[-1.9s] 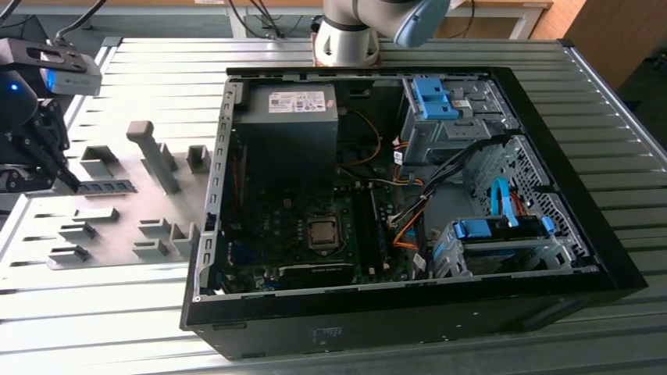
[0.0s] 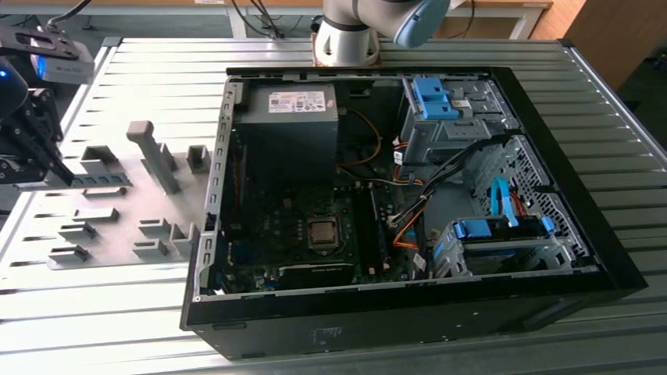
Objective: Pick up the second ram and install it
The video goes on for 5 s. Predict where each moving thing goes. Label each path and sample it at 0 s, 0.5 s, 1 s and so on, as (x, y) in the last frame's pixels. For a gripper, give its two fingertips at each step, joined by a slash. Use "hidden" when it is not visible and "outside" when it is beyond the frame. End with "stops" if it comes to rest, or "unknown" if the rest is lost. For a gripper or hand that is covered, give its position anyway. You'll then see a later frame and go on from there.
blue-green RAM stick: (72, 181) (70, 179) (68, 177) (67, 175) (65, 173) (62, 170) (60, 168) (58, 166) (56, 164) (55, 162) (52, 159)
gripper: (68, 185)/(67, 188) (66, 183)/(65, 186) (65, 182)/(64, 184) (63, 180)/(61, 182) (61, 177)/(59, 180) (58, 175)/(57, 178) (56, 173)/(55, 176) (54, 171)/(53, 174) (52, 169)/(51, 171) (50, 167)/(49, 169) (48, 164)/(47, 167)

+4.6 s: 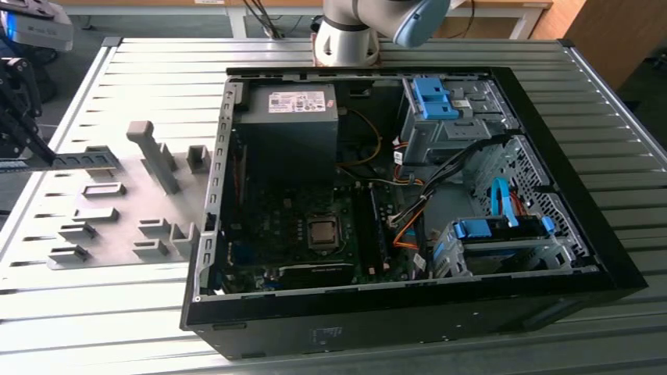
blue-green RAM stick: (54, 161) (52, 159) (50, 157) (48, 154) (45, 151) (42, 148) (39, 146) (35, 142) (30, 139) (26, 135) (23, 131)
gripper: (50, 166)/(48, 169) (47, 164)/(46, 167) (45, 161)/(44, 164) (43, 159)/(41, 162) (40, 156)/(39, 159) (38, 154)/(37, 157) (35, 151)/(34, 154) (33, 149)/(31, 151) (30, 145)/(28, 148) (26, 141)/(24, 144) (22, 138)/(21, 141)

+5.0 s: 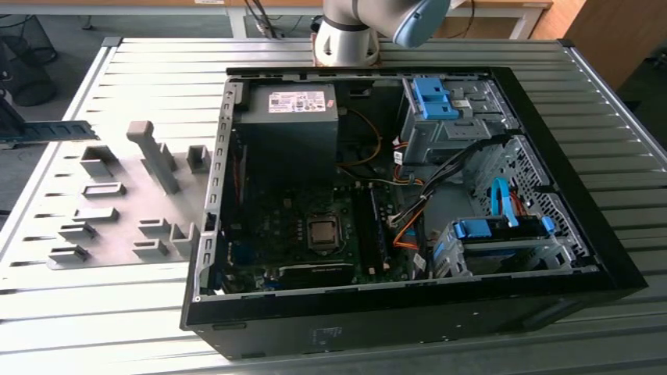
blue-green RAM stick: (23, 131) (18, 127) (14, 122) (10, 117) (10, 116) (10, 116) (11, 116) (12, 116) stops
gripper: (22, 138)/(21, 141) (18, 134)/(17, 136) (14, 129)/(12, 132) (9, 124)/(8, 127) (8, 123)/(7, 126) (9, 123)/(7, 126) (11, 123)/(9, 126) (12, 123)/(11, 126) stops

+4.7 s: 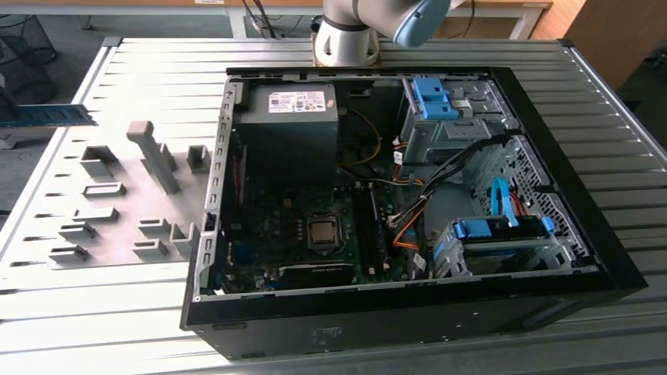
blue-green RAM stick: (16, 116) (18, 116) (20, 116) (22, 116) (24, 116) (26, 116) (29, 116) (32, 116) (35, 116) (38, 116) (42, 116)
gripper: (16, 123)/(14, 126) (17, 123)/(15, 126) (19, 123)/(17, 125) (21, 123)/(19, 125) (23, 123)/(22, 125) (26, 123)/(24, 125) (29, 123)/(27, 125) (32, 122)/(30, 125) (35, 122)/(33, 125) (38, 122)/(36, 125) (41, 122)/(40, 125)

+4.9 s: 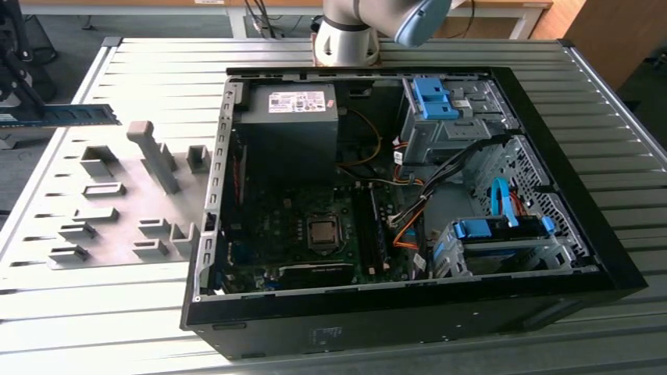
blue-green RAM stick: (42, 116) (45, 116) (49, 115) (54, 115) (59, 115) (63, 115) (67, 115) (71, 115) (75, 115) (79, 115) (83, 115)
gripper: (41, 122)/(39, 125) (45, 122)/(43, 125) (49, 122)/(48, 125) (54, 122)/(52, 125) (58, 122)/(57, 125) (63, 122)/(62, 125) (67, 122)/(66, 125) (72, 122)/(70, 124) (76, 122)/(75, 124) (80, 121)/(79, 124) (84, 121)/(82, 124)

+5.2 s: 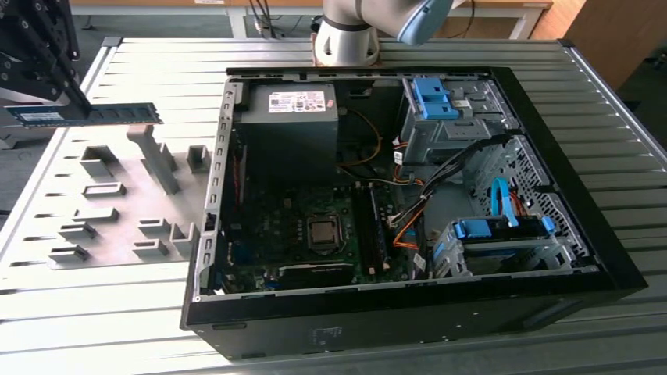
blue-green RAM stick: (84, 115) (87, 115) (90, 115) (93, 115) (94, 115) (95, 115) (98, 115) (104, 114) (109, 114) (115, 114) (120, 114)
gripper: (85, 121)/(84, 124) (89, 121)/(87, 124) (91, 121)/(90, 124) (94, 121)/(93, 124) (95, 121)/(94, 124) (95, 121)/(94, 124) (98, 121)/(97, 124) (104, 121)/(103, 124) (110, 121)/(109, 124) (115, 121)/(114, 123) (120, 121)/(119, 123)

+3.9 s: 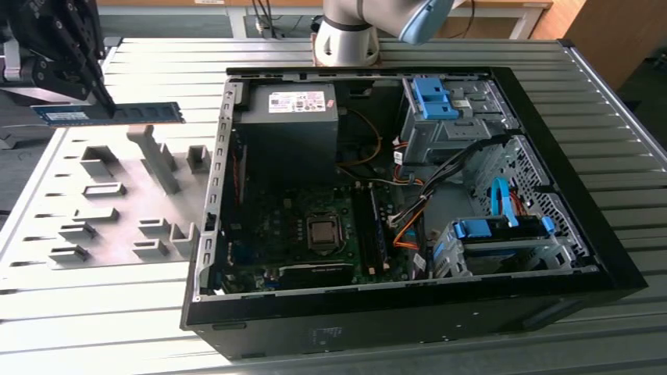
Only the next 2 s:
blue-green RAM stick: (108, 114) (114, 114) (119, 114) (125, 114) (130, 114)
gripper: (109, 121)/(107, 124) (114, 121)/(113, 123) (119, 121)/(118, 123) (124, 121)/(123, 123) (129, 120)/(128, 123)

